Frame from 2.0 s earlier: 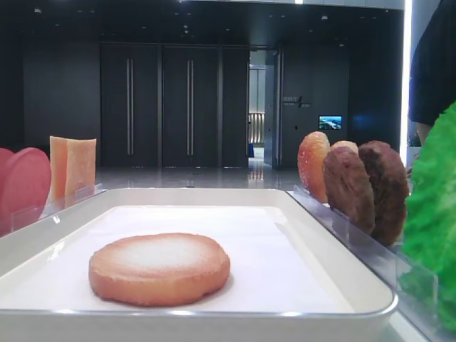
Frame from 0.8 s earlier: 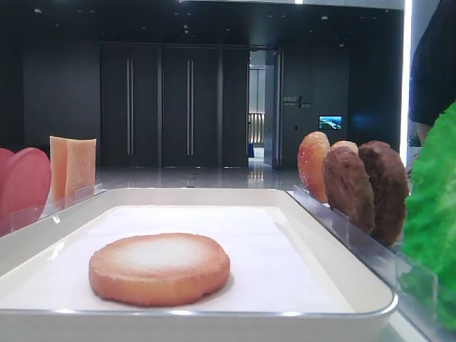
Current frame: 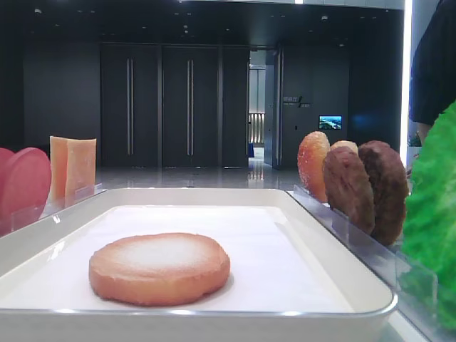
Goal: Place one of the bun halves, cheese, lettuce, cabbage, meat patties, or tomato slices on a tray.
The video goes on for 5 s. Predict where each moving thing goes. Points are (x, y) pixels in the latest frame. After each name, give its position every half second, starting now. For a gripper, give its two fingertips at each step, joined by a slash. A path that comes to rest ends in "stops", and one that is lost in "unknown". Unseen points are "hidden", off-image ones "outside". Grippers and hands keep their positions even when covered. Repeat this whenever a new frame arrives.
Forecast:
green lettuce leaf: (447, 198) (447, 198) (447, 198) (447, 198) (447, 198) (447, 198) (447, 198) (447, 198) (448, 197) (450, 192) (414, 162)
robot's right gripper: outside outside outside outside (449, 69)/outside (434, 69)/outside (453, 96)/outside (445, 94)/outside outside outside outside

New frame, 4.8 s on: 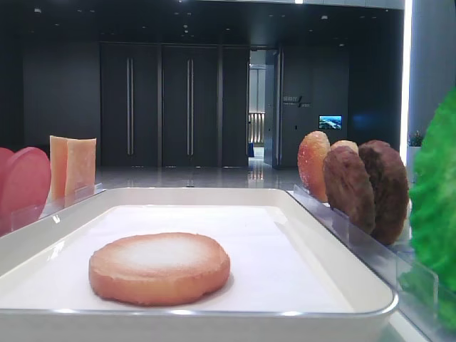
green lettuce leaf: (452, 187) (373, 135) (294, 83) (215, 31) (132, 84) (74, 139) (80, 186) (101, 213) (120, 226) (131, 230) (143, 232)
toasted bun half: (160, 269) (160, 269) (160, 269) (160, 269) (160, 269) (160, 269) (160, 269) (158, 269) (158, 269) (164, 269) (173, 269)
robot's right gripper: outside (455, 7)/outside outside outside outside (101, 60)/(104, 64) (104, 108)/(107, 111) (126, 138)/(129, 140) (155, 161)/(158, 163) (179, 176)/(182, 178) (191, 183)/(194, 184)

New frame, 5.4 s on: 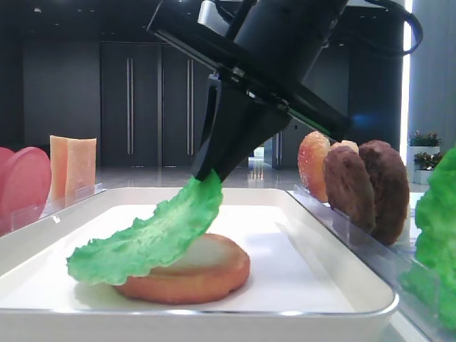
green lettuce leaf: (152, 234) (156, 243) (160, 249) stops
robot's right gripper: (194, 184)/(199, 186) (190, 184)/(239, 202) (238, 154)/(290, 164) (289, 105)/(338, 113) (411, 72)/outside outside outside outside outside outside outside

